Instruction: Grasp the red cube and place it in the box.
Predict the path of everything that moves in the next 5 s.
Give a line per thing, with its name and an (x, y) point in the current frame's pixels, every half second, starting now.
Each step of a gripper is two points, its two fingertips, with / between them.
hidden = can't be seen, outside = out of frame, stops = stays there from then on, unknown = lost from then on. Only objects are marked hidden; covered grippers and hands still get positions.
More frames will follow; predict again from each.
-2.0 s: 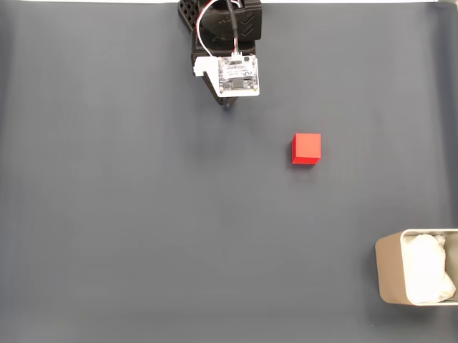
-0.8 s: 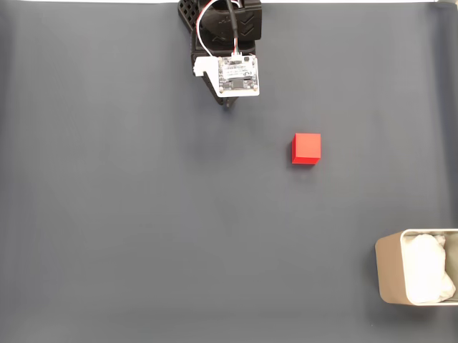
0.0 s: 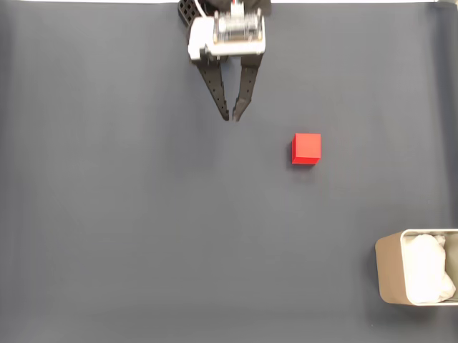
gripper: (260, 120)/(260, 120) (266, 115)/(266, 115) (277, 125)/(277, 125) (314, 112)/(314, 112) (336, 107)/(343, 102) (329, 115)/(354, 98) (319, 125)/(356, 101) (308, 132)/(351, 107) (304, 133)/(348, 108) (304, 141)/(349, 117) (305, 142)/(349, 117)

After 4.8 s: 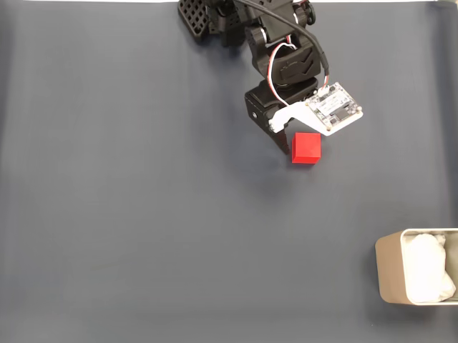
red cube: (306, 149) (306, 149) (311, 148) (315, 148) (321, 147) (324, 146) (323, 146) (323, 145) (343, 153) (384, 180) (423, 217)
gripper: (304, 142)/(349, 117) (308, 140)/(351, 114) (307, 140)/(349, 115) (314, 144)/(357, 117) (320, 142)/(364, 113) (324, 144)/(363, 118) (323, 144)/(336, 133) (322, 142)/(335, 131) (341, 149)/(357, 139) (383, 173)/(402, 162) (426, 211)/(447, 200)

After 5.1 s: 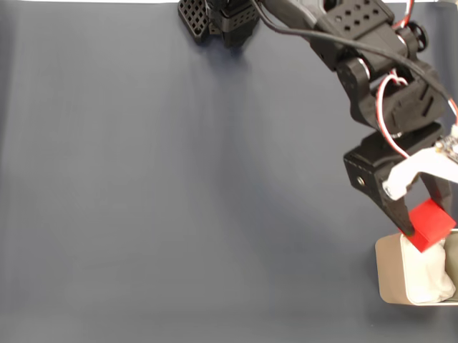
red cube: (429, 225) (447, 244) (455, 256) (455, 260) (454, 260) (409, 260) (414, 259) stops
gripper: (431, 217)/(453, 206) (452, 237)/outside outside outside outside outside outside outside (432, 268)/(434, 267) (307, 217)/(307, 217) (261, 144)/(261, 144)

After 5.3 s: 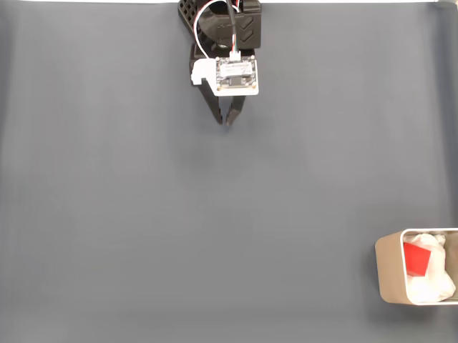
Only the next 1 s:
gripper: (251, 123)/(251, 123) (240, 96)/(240, 96) (239, 95)/(240, 95)

